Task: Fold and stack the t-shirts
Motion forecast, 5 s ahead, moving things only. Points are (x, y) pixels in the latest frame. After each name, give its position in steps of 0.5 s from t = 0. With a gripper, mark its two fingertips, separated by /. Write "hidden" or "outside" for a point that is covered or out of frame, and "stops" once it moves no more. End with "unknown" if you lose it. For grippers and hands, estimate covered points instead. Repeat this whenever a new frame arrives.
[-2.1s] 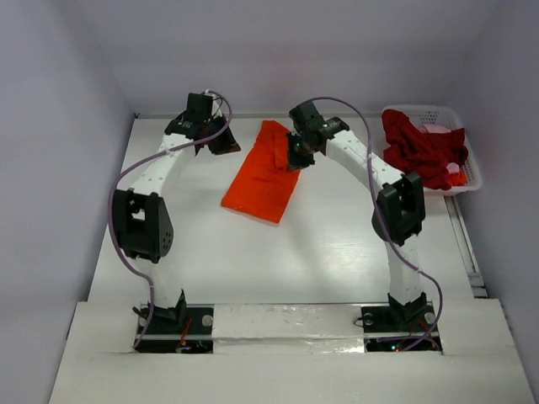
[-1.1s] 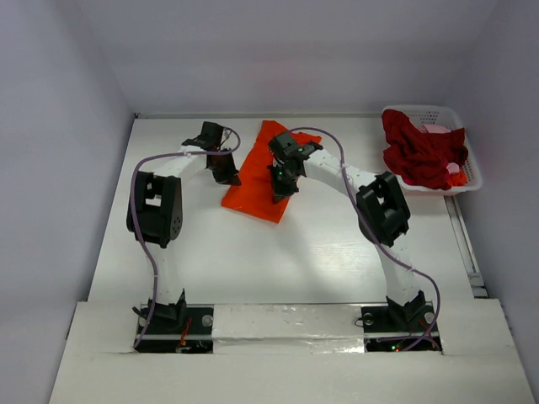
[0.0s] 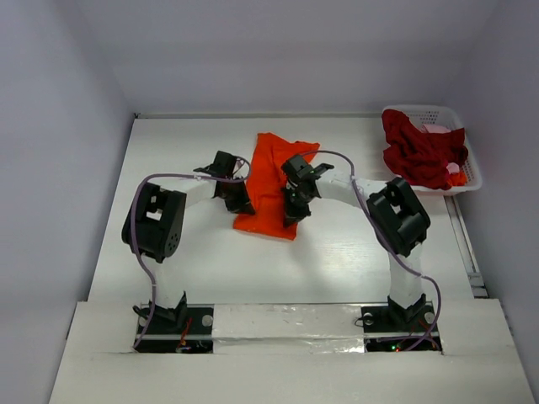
orange t-shirt: (273, 185) (275, 200) (276, 211) stops
left gripper: (255, 213)/(253, 214) (257, 232)/(255, 233) (256, 248)/(254, 249) (251, 251)/(249, 252) (249, 189)/(219, 199) (250, 153)/(210, 166) (254, 150)/(215, 162) (256, 153)/(217, 164) (257, 155)/(217, 167) stops
right gripper: (284, 226)/(286, 226) (294, 238)/(296, 239) (302, 249)/(303, 250) (305, 248)/(307, 249) (307, 185)/(335, 188) (300, 157)/(337, 160) (294, 150)/(331, 153) (299, 155)/(332, 161) stops

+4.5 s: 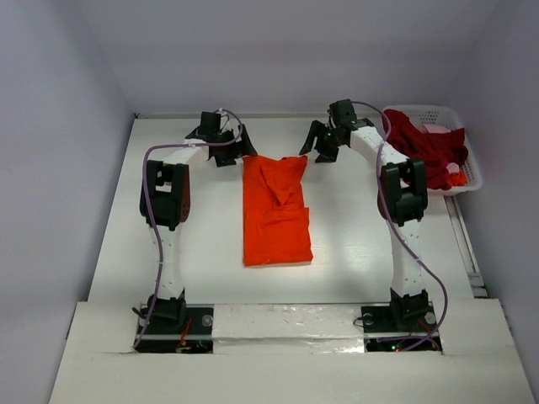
left gripper: (257, 155)/(217, 167) (260, 156)/(221, 167) (262, 157)/(224, 167) (265, 157)/(227, 167) (264, 158)/(229, 168) (262, 159)/(229, 168) (258, 160)/(230, 168) (254, 161)/(231, 167) (256, 159)/(230, 167) (254, 162)/(232, 167) (251, 163)/(235, 167)
right gripper: (300, 154)/(333, 161) (297, 155)/(329, 162) (294, 156)/(326, 163) (291, 157)/(323, 164) (292, 157)/(321, 164) (292, 157)/(321, 164) (292, 157)/(320, 164) (290, 157)/(319, 164) (289, 156)/(316, 164) (291, 159)/(308, 163) (291, 161)/(301, 162)

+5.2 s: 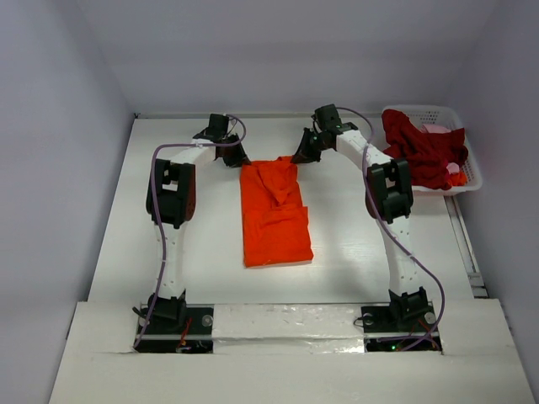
orange t-shirt: (275, 214) (274, 213) (273, 212) (273, 217) (274, 221) (274, 225) (274, 231) (275, 236) (275, 239) (275, 241) (274, 244)
left gripper: (250, 163)/(236, 167) (251, 161)/(243, 163) (253, 155)/(249, 157) (251, 168)/(248, 169) (256, 172)/(252, 174) (259, 181)/(256, 182) (262, 192)/(258, 194) (262, 205)/(259, 207) (262, 218)/(259, 219) (262, 228)/(259, 230) (259, 241)/(255, 242)
right gripper: (291, 162)/(299, 162) (286, 162)/(290, 163) (288, 164)/(291, 165) (295, 179)/(298, 181) (297, 190)/(299, 191) (300, 199)/(302, 201) (302, 207)/(304, 209) (304, 222)/(307, 223) (303, 234)/(306, 235) (297, 236)/(299, 237) (299, 242)/(302, 244)

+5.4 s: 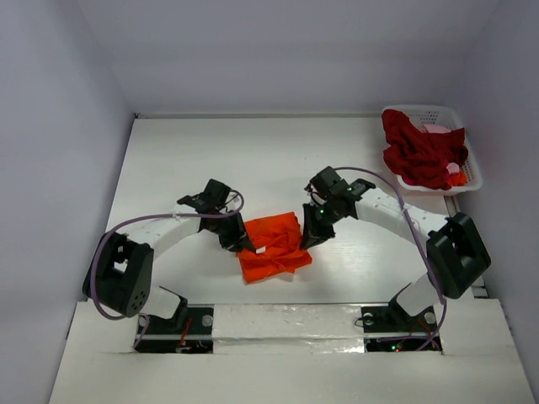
left gripper: (256, 251)/(252, 252) (256, 255)/(244, 257) (256, 266)/(228, 268) (257, 265)/(227, 271) (255, 242)/(244, 245) (258, 237)/(256, 239) (263, 241)/(260, 243) (265, 242)/(262, 244) (266, 242)/(263, 244) (268, 242)/(265, 243) (270, 239)/(267, 241)
right gripper: (301, 247)/(303, 249) (299, 248)/(302, 250) (300, 252)/(307, 252) (300, 252)/(312, 253) (299, 240)/(304, 241) (292, 240)/(294, 241) (296, 257)/(299, 258) (298, 262)/(301, 263) (292, 256)/(294, 257) (285, 250)/(288, 251) (284, 250)/(286, 251)

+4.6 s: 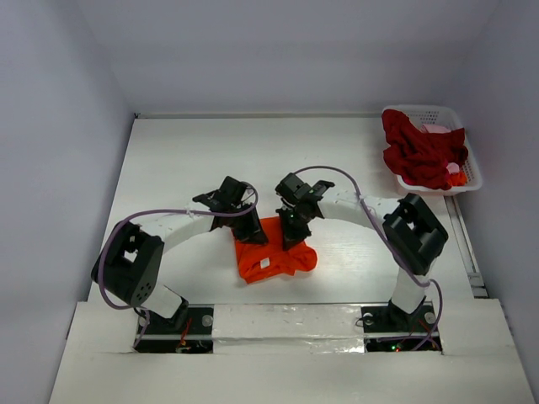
left gripper: (268, 242)/(265, 243) (270, 239)/(268, 240) (272, 235)/(270, 237) (278, 236)/(276, 237) (284, 236)/(281, 238) (285, 236)/(282, 238) (286, 236)/(283, 238) (284, 234)/(282, 236) (280, 229)/(277, 232) (278, 218)/(275, 221) (265, 236)/(262, 237)
right gripper: (284, 249)/(286, 250) (283, 250)/(286, 251) (283, 251)/(286, 252) (285, 252)/(288, 253) (288, 254)/(291, 255) (292, 260)/(295, 261) (296, 266)/(299, 267) (302, 268)/(305, 269) (311, 264)/(313, 265) (303, 249)/(306, 249) (286, 234)/(288, 235)

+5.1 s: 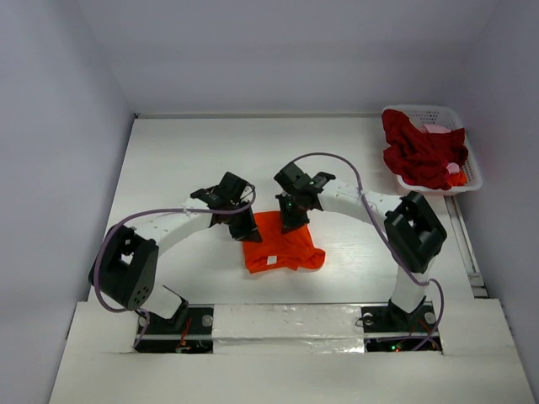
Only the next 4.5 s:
orange t-shirt: (280, 242) (280, 242) (281, 243) (282, 243) (283, 243) (283, 242) (283, 238) (284, 231) stops
left gripper: (262, 241)/(259, 242) (263, 242)/(260, 244) (265, 250)/(263, 251) (268, 256)/(265, 257) (269, 257)/(266, 258) (267, 259)/(264, 260) (266, 247)/(264, 249) (270, 221)/(268, 222) (278, 218)/(276, 219) (279, 216)/(276, 217)
right gripper: (282, 231)/(285, 232) (281, 221)/(284, 222) (280, 225)/(282, 225) (279, 225)/(282, 225) (280, 220)/(283, 221) (282, 215)/(285, 216) (287, 206)/(289, 207) (293, 193)/(295, 194) (297, 214)/(300, 215) (300, 223)/(303, 224)

